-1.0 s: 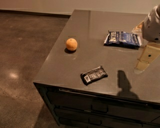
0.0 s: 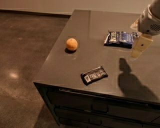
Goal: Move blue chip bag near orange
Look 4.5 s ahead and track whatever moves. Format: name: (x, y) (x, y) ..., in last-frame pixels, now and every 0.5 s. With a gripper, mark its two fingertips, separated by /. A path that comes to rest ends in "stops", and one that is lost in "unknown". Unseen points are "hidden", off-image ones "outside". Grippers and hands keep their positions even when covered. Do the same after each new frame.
blue chip bag: (123, 39) (123, 39) (123, 39) (123, 39) (123, 39) (120, 39) (116, 38) (106, 37) (97, 40) (95, 41)
robot gripper: (132, 60)/(131, 27) (128, 51)/(131, 25) (124, 48)/(130, 26) (121, 49)/(128, 29) (119, 50)/(126, 32) (120, 45)/(123, 36) (116, 38)/(118, 35) (107, 37)/(108, 34) (98, 40)/(100, 36) (96, 41)/(98, 38)

